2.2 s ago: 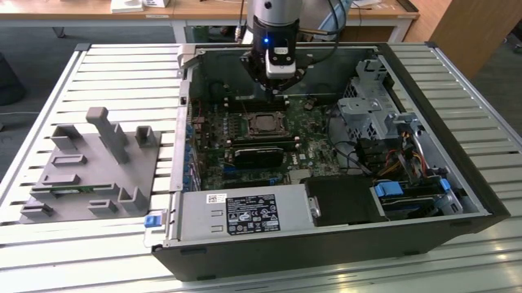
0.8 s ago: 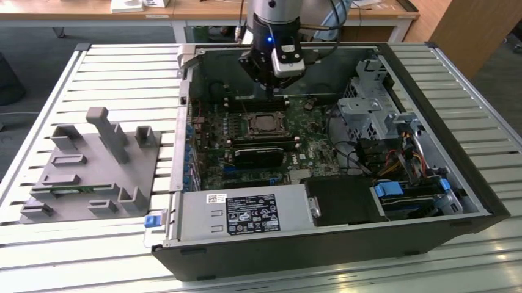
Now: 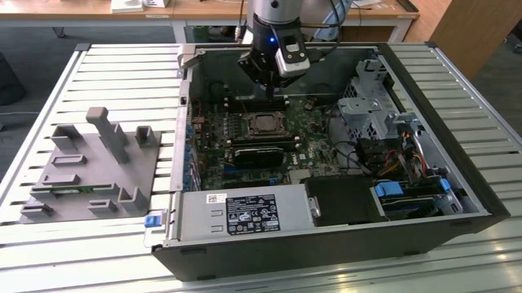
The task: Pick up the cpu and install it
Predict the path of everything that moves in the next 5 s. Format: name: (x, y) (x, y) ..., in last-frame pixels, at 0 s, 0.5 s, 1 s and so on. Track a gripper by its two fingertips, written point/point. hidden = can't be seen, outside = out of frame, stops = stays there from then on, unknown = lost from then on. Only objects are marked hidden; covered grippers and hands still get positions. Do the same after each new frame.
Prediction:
gripper: (269, 103)/(269, 103) (269, 103)/(269, 103) (269, 103)/(269, 103) (269, 103)/(269, 103) (268, 103)/(268, 103) (267, 103)/(267, 103) (265, 104)/(264, 104) (261, 104)/(261, 104) (259, 104)/(259, 104) (257, 104)/(257, 104) (252, 105)/(251, 105)

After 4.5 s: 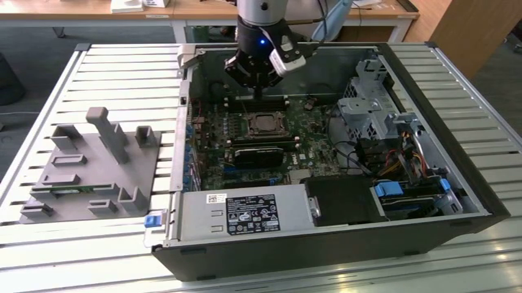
gripper: (257, 104)/(257, 104) (252, 105)/(251, 105) (247, 106)/(246, 106) (242, 106)/(242, 106) (238, 107)/(237, 107) (234, 106)/(234, 106) stops

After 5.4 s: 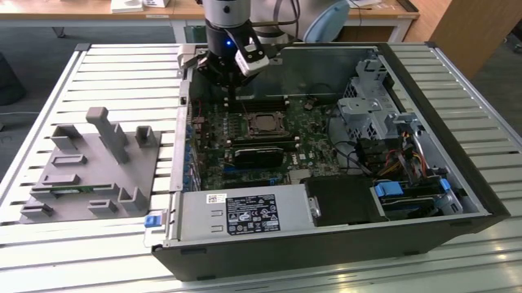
thin metal CPU socket lever: (244, 107) (244, 107) (244, 106) (245, 105) (248, 105) (254, 105) (260, 107) stops
gripper: (232, 103)/(232, 103) (231, 101)/(231, 101) (232, 100)/(231, 100) (237, 100)/(237, 100) (243, 100)/(243, 100) (250, 99)/(250, 99) (253, 99)/(252, 99) (253, 99)/(252, 99) (255, 100)/(254, 100) (256, 102)/(256, 102) (258, 104)/(258, 104)

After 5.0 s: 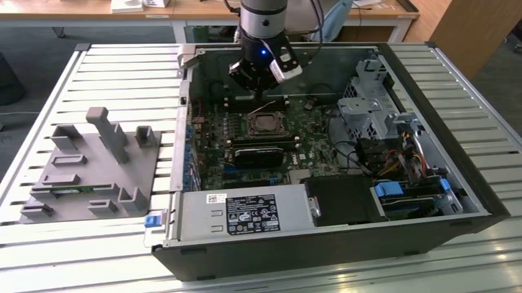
gripper: (258, 104)/(258, 104) (259, 106)/(258, 106) (260, 107)/(260, 107) (261, 107)/(261, 107) (263, 108)/(262, 108) (263, 108)/(263, 108) (266, 109)/(266, 109) (268, 110)/(267, 110) stops

